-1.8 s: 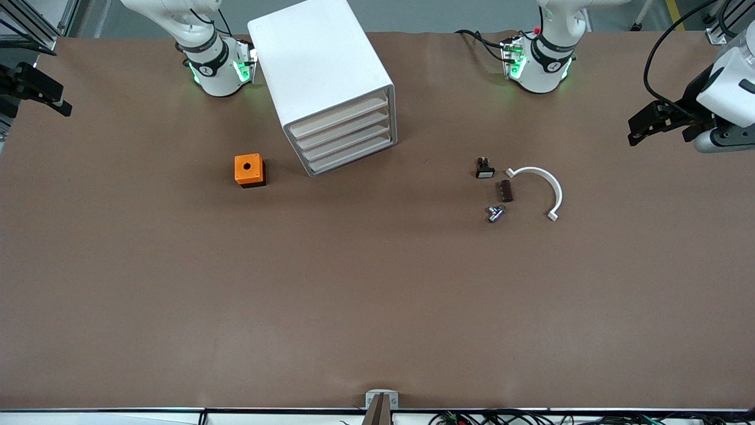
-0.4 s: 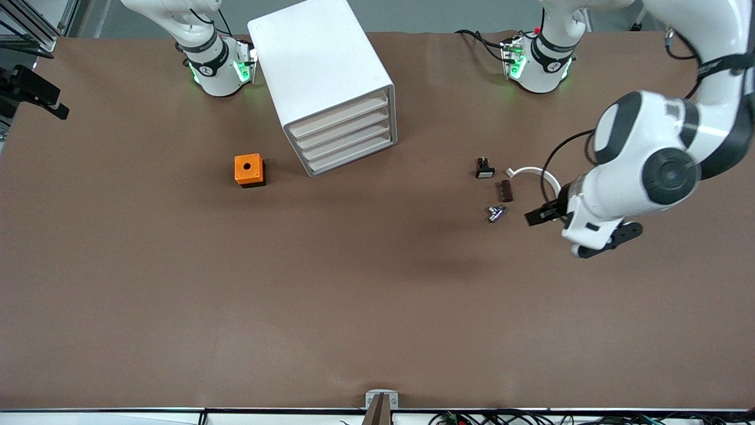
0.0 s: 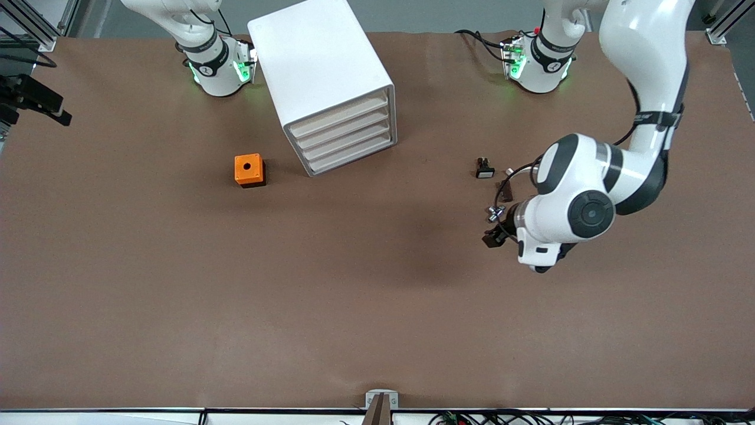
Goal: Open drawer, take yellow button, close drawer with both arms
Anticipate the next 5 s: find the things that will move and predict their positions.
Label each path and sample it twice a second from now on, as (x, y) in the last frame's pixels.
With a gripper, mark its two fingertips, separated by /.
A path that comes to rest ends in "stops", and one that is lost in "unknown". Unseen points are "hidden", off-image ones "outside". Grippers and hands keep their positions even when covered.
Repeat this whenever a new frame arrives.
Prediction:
white drawer: (320, 68) (320, 68) (320, 68) (320, 68) (320, 68) (320, 68) (320, 68) (329, 86) (344, 121) (347, 128) (348, 130)
yellow button with black body: hidden hidden hidden hidden hidden hidden hidden (357, 107) (371, 133) (373, 140) (373, 142)
robot's left gripper: (489, 231)/(515, 207) (425, 220)/(442, 191) (387, 200)/(395, 166) (369, 175)/(362, 142) (362, 147)/(351, 119) (350, 126)/(344, 110) (344, 114)/(342, 107) (349, 121)/(348, 117) (370, 161)/(369, 157) (376, 187)/(371, 167) (417, 226)/(412, 193)
robot's right gripper: (20, 121)/(69, 122) (54, 165)/(98, 167) (54, 165)/(98, 167) (55, 164)/(99, 167) (62, 161)/(104, 169) (66, 160)/(108, 170) (72, 159)/(111, 171) (124, 150)/(160, 170) (219, 129)/(252, 153) (285, 105)/(315, 130) (336, 100)/(363, 126)

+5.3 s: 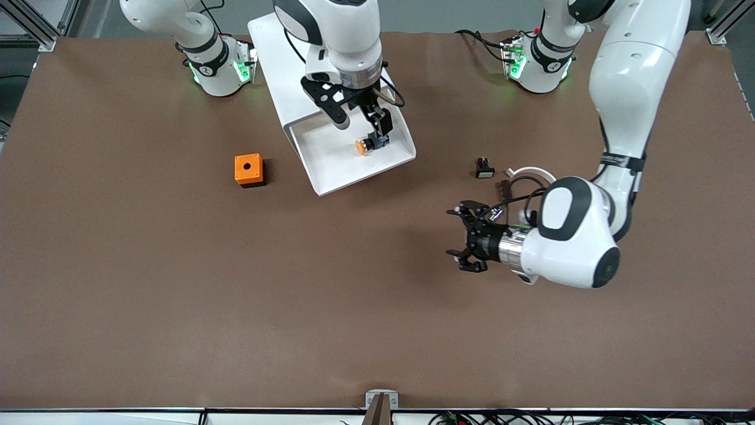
white drawer: (348, 130) (348, 130) (348, 130) (348, 130) (348, 130) (348, 130) (348, 130) (346, 126) (338, 107) (328, 86) (325, 78)
yellow button with black body: (373, 142) (373, 142) (373, 143) (373, 144) (370, 145) (341, 156) (233, 198) (146, 233) (124, 249) (132, 256) (143, 261)
robot's left gripper: (449, 247)/(449, 211) (498, 256)/(506, 219) (510, 256)/(532, 227) (509, 251)/(538, 227) (489, 241)/(522, 224) (460, 234)/(494, 221) (412, 215)/(447, 207) (376, 191)/(408, 179) (353, 161)/(383, 148) (342, 140)/(372, 127) (341, 135)/(371, 123)
robot's right gripper: (354, 108)/(379, 134) (363, 123)/(385, 149) (366, 126)/(386, 153) (369, 127)/(387, 152) (375, 134)/(384, 146) (348, 140)/(360, 151) (232, 184)/(248, 191) (134, 217)/(151, 221) (120, 238)/(135, 240) (134, 245)/(147, 247) (139, 253)/(153, 254)

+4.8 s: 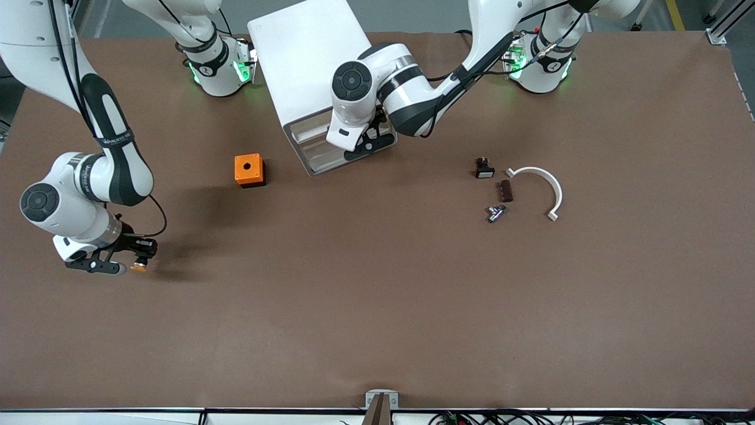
robot's left gripper: (341, 136)/(370, 123) (343, 139)/(372, 126) (399, 209)/(428, 190) (489, 256)/(519, 234) (574, 258)/(608, 237) (610, 221)/(653, 206) (643, 178)/(693, 170) (632, 144)/(681, 137) (619, 136)/(667, 130) (621, 136)/(669, 130) (628, 135)/(677, 129)
robot's right gripper: (138, 250)/(152, 252) (143, 254)/(156, 256) (129, 257)/(158, 258) (104, 236)/(139, 238) (69, 187)/(110, 190) (20, 168)/(67, 172) (28, 157)/(74, 164) (11, 133)/(60, 139) (13, 126)/(63, 128) stops

